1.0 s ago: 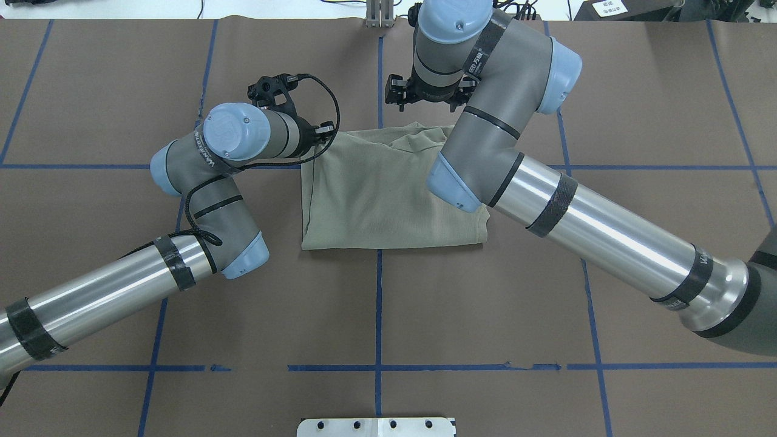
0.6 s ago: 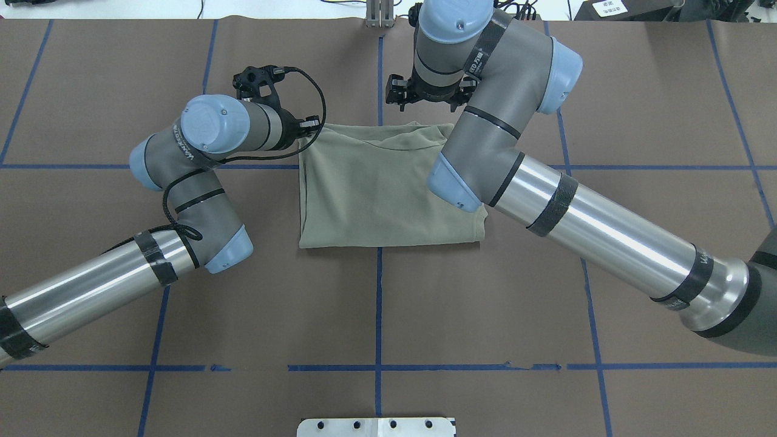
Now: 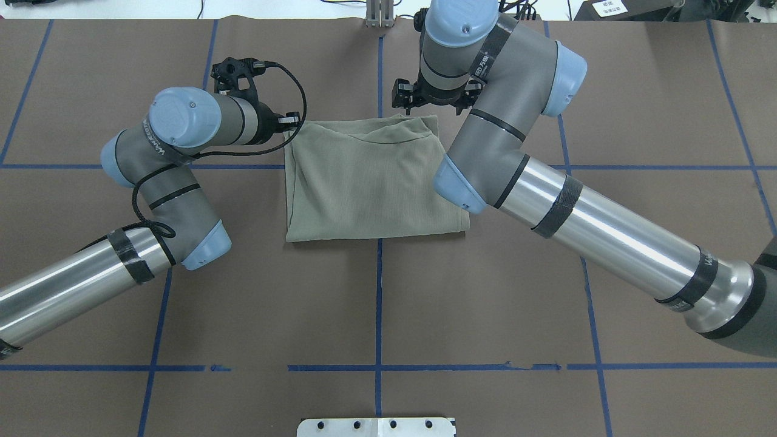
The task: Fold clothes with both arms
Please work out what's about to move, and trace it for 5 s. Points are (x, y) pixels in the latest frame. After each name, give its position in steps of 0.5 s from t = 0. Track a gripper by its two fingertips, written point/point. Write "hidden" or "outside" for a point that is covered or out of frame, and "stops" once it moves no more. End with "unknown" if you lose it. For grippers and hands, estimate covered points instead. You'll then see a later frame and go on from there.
robot's left gripper: (287, 126)/(291, 125) (202, 119)/(241, 128) (37, 105)/(85, 129) outside outside outside outside outside outside outside outside
robot's right gripper: (410, 111)/(456, 110) (483, 108)/(529, 104) (686, 110)/(735, 94) outside outside outside outside outside outside stops

